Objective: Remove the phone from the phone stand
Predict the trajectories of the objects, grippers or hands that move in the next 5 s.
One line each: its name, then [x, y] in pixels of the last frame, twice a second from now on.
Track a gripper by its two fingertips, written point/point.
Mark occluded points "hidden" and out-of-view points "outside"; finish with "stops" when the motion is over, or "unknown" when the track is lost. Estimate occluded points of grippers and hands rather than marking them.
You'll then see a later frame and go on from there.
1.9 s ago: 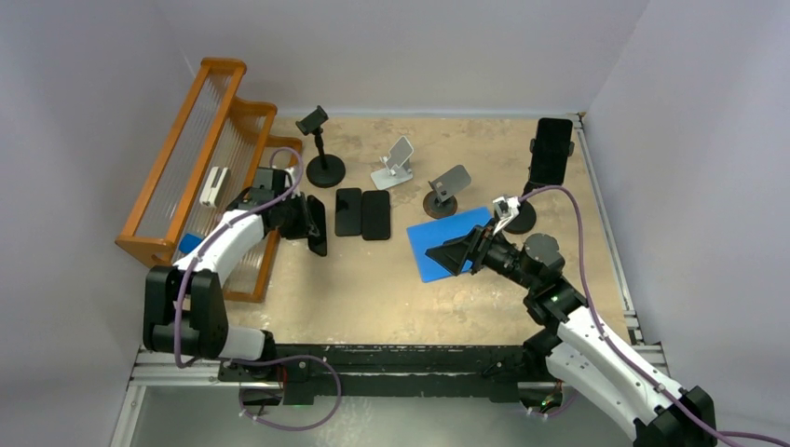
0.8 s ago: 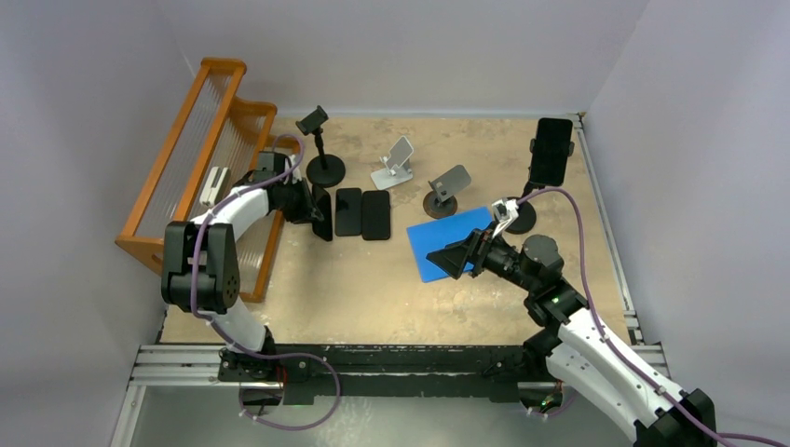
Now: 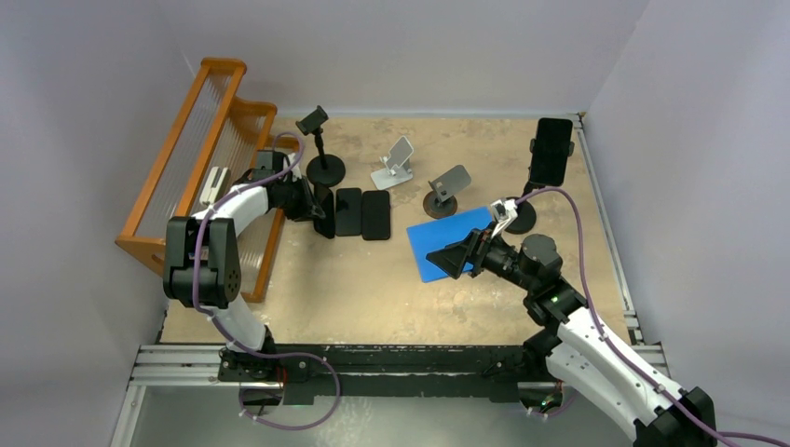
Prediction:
robot's left gripper: [320, 217]/[324, 215] [316, 216]/[322, 213] [312, 216]/[319, 214] [312, 217]/[318, 214] [309, 218]/[318, 215] [308, 219]/[316, 216] [306, 220]/[315, 217] [304, 222]/[314, 219] [309, 221]/[319, 218] [307, 220]/[318, 218] [321, 191]/[336, 192]

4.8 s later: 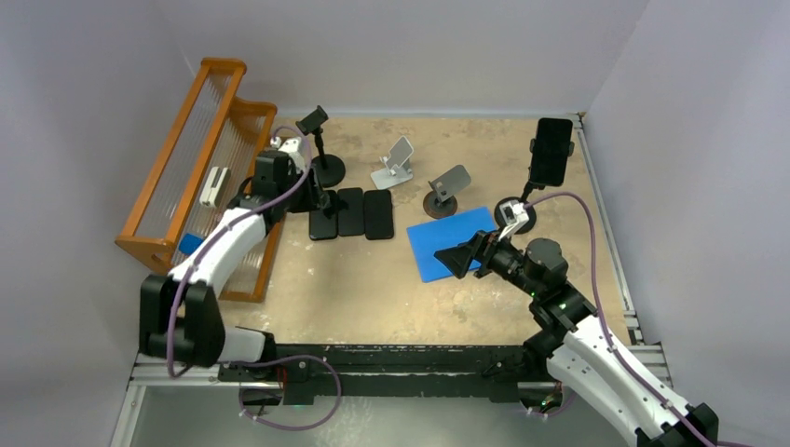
robot's left gripper: [313, 200]/[327, 199] [333, 185]/[348, 191] [336, 182]/[351, 192] [342, 186]/[356, 196] [344, 187]/[358, 197] [346, 188]/[359, 199] [347, 189]/[360, 199] stops
robot's right gripper: [436, 252]/[457, 245] [437, 239]/[461, 233] [427, 213]/[454, 215] [439, 191]/[458, 200] [445, 187]/[461, 198] [441, 185]/[455, 195] [448, 177]/[463, 186] [434, 179]/[461, 192] [430, 180]/[457, 194] [429, 184]/[451, 195] [429, 183]/[443, 189]

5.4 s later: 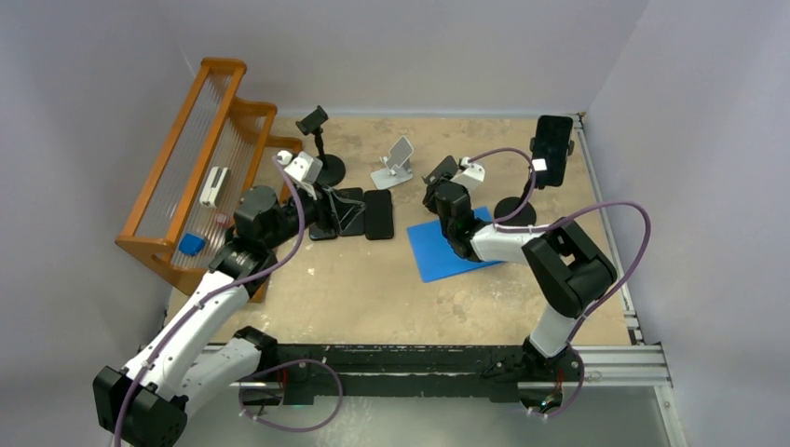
robot's right gripper: [431, 186]/[438, 189] [429, 188]/[435, 189] [428, 188]/[429, 188] [424, 182]/[424, 182] [423, 178]/[423, 178] [435, 180]/[435, 180] [437, 189]/[444, 191] [441, 199]/[457, 204] [450, 213]/[451, 213] [440, 216]/[440, 216] [435, 208]/[435, 208]

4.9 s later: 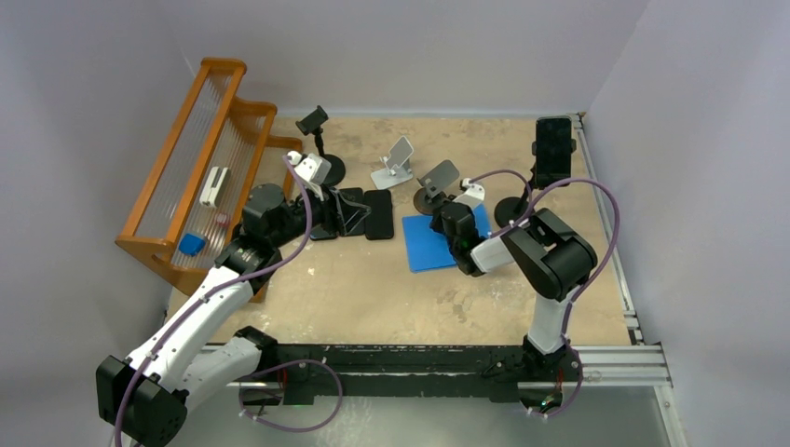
dark grey stand with round base: [434, 188] [433, 184] [433, 184] [431, 178] [432, 171] [433, 166] stops
robot's right gripper: [435, 209]/[435, 209] [433, 204]/[433, 204] [436, 207]/[436, 207] [430, 204]/[430, 204] [430, 194]/[430, 194] [422, 188]/[422, 188] [432, 188]/[441, 192] [433, 178]/[447, 185] [429, 176]/[443, 182] [428, 176]/[437, 180] [416, 181]/[426, 184]

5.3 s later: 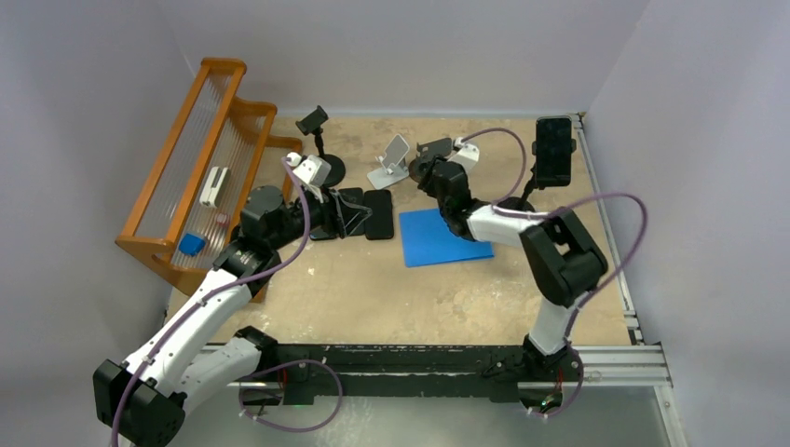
robot's left gripper: [357, 200]/[371, 210] [356, 199]/[369, 209] [357, 199]/[370, 210] [361, 202]/[374, 214] [365, 205]/[376, 217] [368, 208]/[379, 222] [371, 211]/[381, 226] stops
robot's right gripper: [424, 172]/[439, 177] [458, 133]/[477, 138] [508, 145]/[532, 154] [537, 134]/[562, 151] [548, 114]/[586, 135] [544, 134]/[586, 150] [537, 160]/[579, 171] [529, 163]/[571, 171] [529, 161]/[571, 168] stops

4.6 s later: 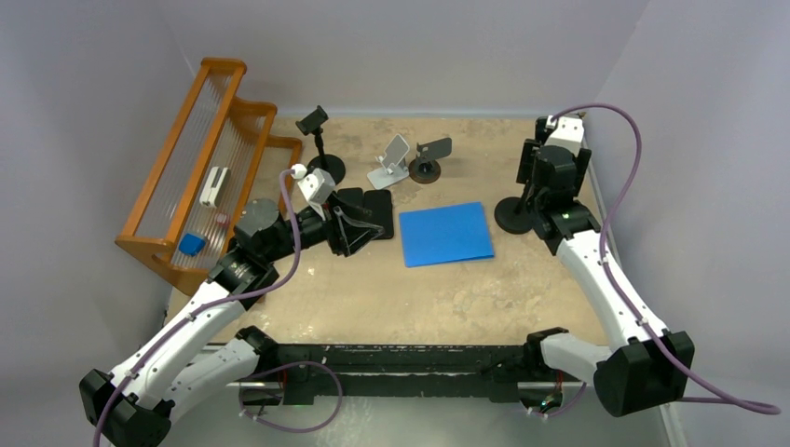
black phone: [553, 152] [548, 156] [547, 161] [538, 161] [529, 159] [533, 160] [534, 161] stops
tall black clamp stand: [528, 194] [522, 198] [516, 201] stops
robot's left gripper: [373, 213]/[383, 228] [373, 213]/[383, 227] [373, 212]/[384, 226] [377, 211]/[388, 224] [415, 182]/[428, 197] [470, 153]/[479, 166] [500, 155]/[506, 170] [517, 174]/[520, 187] [525, 170]/[527, 180] [530, 177]/[531, 181] [531, 180]/[532, 181]
robot's right gripper: [535, 162]/[568, 168] [531, 167]/[566, 170] [550, 158]/[561, 160] [542, 146]/[576, 153] [546, 148]/[580, 155] [531, 171]/[560, 173] [528, 175]/[556, 176] stops

